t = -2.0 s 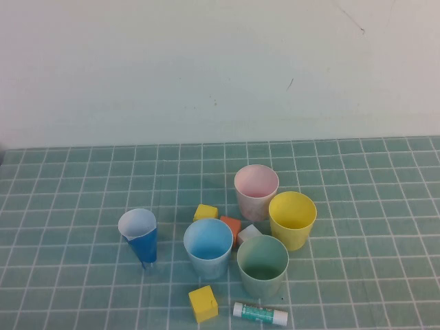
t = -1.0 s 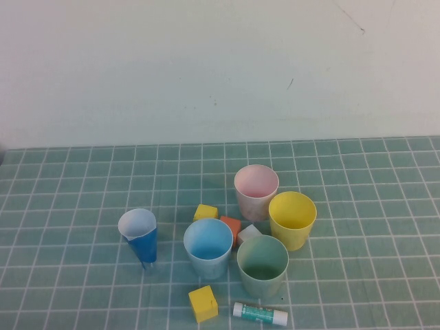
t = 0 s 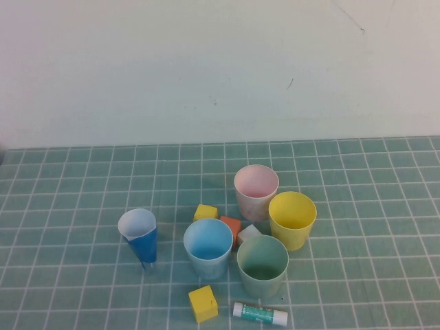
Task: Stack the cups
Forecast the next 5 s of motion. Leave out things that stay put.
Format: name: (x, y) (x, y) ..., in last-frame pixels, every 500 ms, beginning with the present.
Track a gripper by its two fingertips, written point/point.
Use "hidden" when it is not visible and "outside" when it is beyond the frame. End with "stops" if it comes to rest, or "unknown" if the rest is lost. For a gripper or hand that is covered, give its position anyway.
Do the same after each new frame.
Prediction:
light blue cup: (208, 248) (208, 248) (208, 248) (208, 248) (208, 248) (208, 248) (209, 248) (214, 242) (224, 206) (249, 206) (259, 241)
robot's left gripper: outside (42, 307)/(42, 307) (52, 245)/(52, 245) (154, 226)/(154, 226) (201, 214)/(215, 223) (200, 222)/(227, 233) (205, 233)/(226, 241) (217, 245)/(219, 246) (223, 188)/(224, 188) (257, 213)/(257, 213) (262, 238)/(263, 238)

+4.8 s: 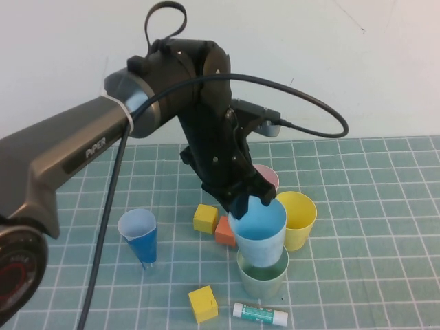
light blue cup: (258, 230) (262, 258) stops
pink cup: (256, 192) (256, 192) (256, 192) (256, 192) (256, 192) (256, 192) (256, 192) (261, 181) (284, 121) (292, 158) (295, 210)
robot's left gripper: (258, 225)/(258, 226) (257, 232)/(273, 241) (233, 148)/(234, 148) (159, 227)/(160, 228) (121, 282)/(121, 282) (120, 280)/(120, 280) (113, 284)/(114, 285) (108, 284)/(108, 284) (107, 286)/(107, 286) (106, 279)/(106, 280) (108, 274)/(108, 275)
robot's right gripper: outside outside outside outside (380, 141)/(380, 141) (295, 147)/(297, 144) (262, 177)/(282, 160) (264, 184)/(266, 182) (281, 92)/(283, 90) (298, 173)/(300, 171) (296, 196)/(306, 186)

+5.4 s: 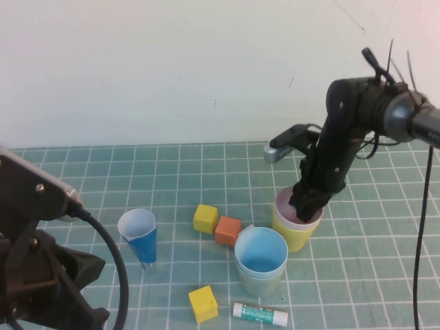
pink cup: (297, 213) (307, 160) (297, 172) (276, 223) (266, 250) (263, 247) stops
yellow cup: (296, 222) (301, 171) (290, 184) (273, 234) (265, 257) (263, 255) stops
robot's left gripper: (108, 274)/(108, 275) (107, 276)/(107, 276) (108, 274)/(108, 274) (110, 270)/(110, 270) (108, 270)/(108, 270) (71, 318)/(72, 319) (55, 306)/(55, 306) stops
robot's right gripper: (303, 219)/(313, 209) (324, 170)/(327, 167) (273, 194)/(275, 190) (279, 225)/(283, 217) (271, 192)/(273, 187) (336, 175)/(336, 175) outside outside outside outside outside

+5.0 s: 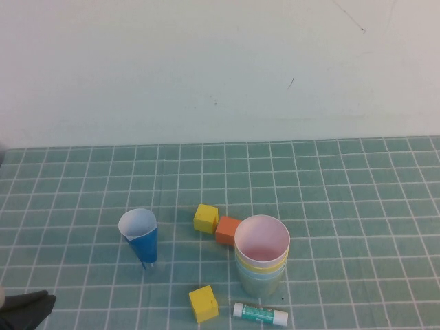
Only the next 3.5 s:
robot's left gripper: (55, 307)/(55, 307) (55, 307)/(55, 308) (55, 307)/(55, 308) (42, 304)/(42, 305) outside outside outside outside

